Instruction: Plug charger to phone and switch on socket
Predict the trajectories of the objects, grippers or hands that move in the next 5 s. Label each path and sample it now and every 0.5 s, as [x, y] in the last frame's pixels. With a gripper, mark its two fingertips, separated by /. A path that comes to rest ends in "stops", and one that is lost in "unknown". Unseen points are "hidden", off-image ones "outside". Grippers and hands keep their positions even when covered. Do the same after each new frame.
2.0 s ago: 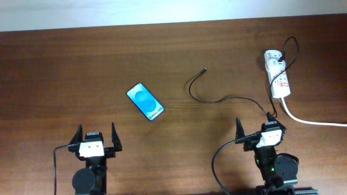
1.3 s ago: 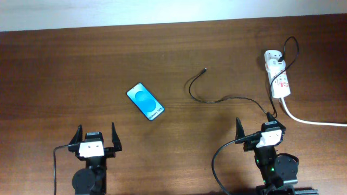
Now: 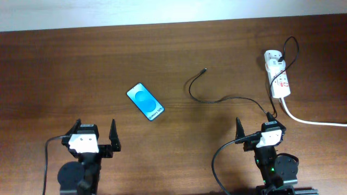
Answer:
blue-screen smartphone: [145, 102] [145, 102] [145, 102] [145, 102] [145, 102] [145, 102] [145, 102] [145, 104] [157, 101] [163, 99] [166, 98]
robot's left gripper: [80, 121]/[112, 120] [91, 112]/[121, 115] [108, 101]/[135, 108] [102, 87]/[129, 79] [124, 93]/[146, 81] [136, 104]/[155, 91] [136, 108]/[153, 95] [138, 109]/[152, 98] [147, 103]/[163, 93] [159, 104]/[174, 93] [162, 103]/[176, 91]
robot's right gripper: [238, 118]/[267, 113] [238, 118]/[267, 113] [238, 118]/[267, 113] [238, 118]/[267, 113] [238, 118]/[267, 113] [238, 118]/[267, 113] [238, 118]/[267, 113] [238, 118]/[267, 113] [238, 118]/[267, 113] [224, 126]/[232, 123] [204, 117]/[215, 123]

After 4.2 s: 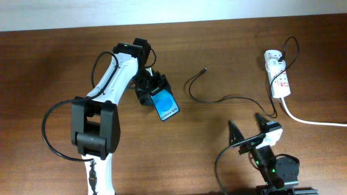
blue-screen smartphone: [162, 100] [164, 99] [167, 98] [167, 98] [168, 98] [168, 100] [169, 99] [171, 97] [170, 98] [166, 104] [165, 100]
robot's left gripper: [156, 104]/[171, 94] [161, 103]/[175, 92] [163, 102]/[177, 91] [163, 102]/[177, 91] [163, 103]/[178, 91] [163, 103]/[177, 92] [158, 100]/[177, 85] [126, 78]/[143, 73] [141, 111]/[150, 91] [156, 108]/[160, 91] [160, 97]/[161, 93]
robot's right gripper: [231, 120]/[256, 114] [223, 126]/[230, 128] [183, 107]/[197, 110] [165, 102]/[175, 104] [172, 99]/[174, 100] [173, 100]/[173, 101] [172, 101]/[172, 101] [181, 96]/[181, 96] [177, 99]/[177, 99] [170, 104]/[170, 104] [170, 101]/[170, 102]

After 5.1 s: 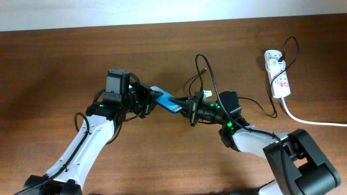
blue-screen smartphone: [165, 100] [162, 98] [148, 100] [151, 95] [152, 93] [153, 93] [153, 93] [154, 92] [159, 86] [163, 80] [164, 75]
black charger cable: [250, 99] [250, 99] [250, 99] [250, 99] [250, 99] [250, 99] [250, 99] [250, 100] [250, 106] [250, 112] [247, 113]
robot's left gripper: [160, 96]/[161, 93] [156, 93]/[156, 93] [146, 93]/[146, 92] [151, 86]/[152, 85] [152, 86]/[152, 85] [152, 86]/[152, 86] [152, 87]/[153, 86] [152, 87]/[153, 86] [153, 86]/[153, 86] [156, 73]/[156, 73] [164, 60]/[164, 60]
robot's right gripper: [170, 101]/[170, 101] [166, 97]/[168, 114] [197, 88]/[206, 101] [203, 69]/[215, 81] [193, 72]/[197, 80] [197, 74]/[198, 78] [197, 73]/[198, 77] [197, 76]/[197, 77] [209, 94]/[209, 94] [208, 121]/[208, 121] [197, 121]/[197, 121]

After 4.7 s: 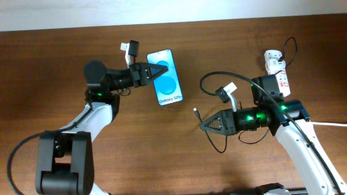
blue-screen smartphone: [165, 77] [164, 74] [164, 70] [163, 67] [162, 68] [161, 68] [161, 68] [161, 68] [164, 70] [165, 74] [164, 74]
black charger cable: [249, 115] [246, 112] [243, 109] [240, 106] [239, 106] stops
robot's left gripper: [166, 69]/[166, 69] [164, 59]/[164, 59] [163, 58]/[163, 58] [163, 58]/[163, 57] [162, 56]/[162, 56] [161, 59]/[161, 59] [161, 59]/[161, 59] [161, 59]/[161, 59] [164, 59]/[164, 59] [166, 65]/[166, 65] [165, 65]/[165, 65]
robot's right gripper: [201, 126]/[201, 126] [193, 116]/[193, 116] [184, 110]/[184, 110] [184, 112]/[184, 112] [178, 111]/[178, 111] [178, 110]/[178, 110] [178, 110]/[178, 110] [178, 109]/[178, 109] [178, 108]/[178, 108] [176, 103]/[179, 100] [174, 113]/[197, 100]

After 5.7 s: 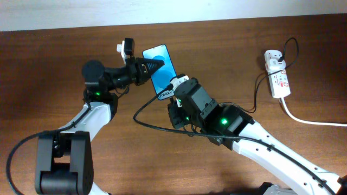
blue-screen smartphone: [161, 72] [175, 75] [200, 83] [177, 92] [176, 94] [177, 96] [180, 97] stops
black charger cable: [236, 105] [241, 108] [249, 113] [242, 109] stops
robot's left gripper: [164, 64]/[164, 64] [172, 67]/[172, 67] [201, 74]/[201, 74] [178, 85]/[179, 85] [174, 90]/[178, 88] [171, 92]/[182, 90] [167, 91]/[185, 88] [67, 17]/[110, 15] outside outside [59, 127]/[95, 120]
robot's right gripper: [170, 105]/[171, 105] [165, 118]/[186, 106] [234, 127]/[267, 113] [207, 115]/[239, 106] [206, 113]/[238, 106] [196, 98]/[228, 96] [197, 97]/[229, 96] [288, 96]/[288, 96] [298, 102]/[299, 102] [297, 106]/[298, 106] [292, 88]/[292, 88]

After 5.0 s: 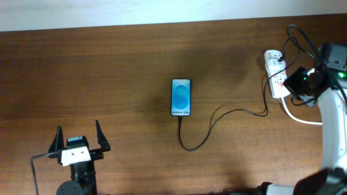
robot's left gripper: [59, 127]/[95, 120] [70, 131]/[102, 126] [84, 152]/[112, 149] stops
robot's right gripper: [292, 88]/[292, 88] [286, 72]/[286, 72] [283, 71]/[284, 71] [282, 72]/[282, 72] [281, 71]/[281, 71] [280, 72]/[280, 72] [280, 74]/[280, 74] [306, 71]/[329, 83] [307, 115]/[346, 128] [259, 104]/[289, 103] [252, 114]/[278, 117]

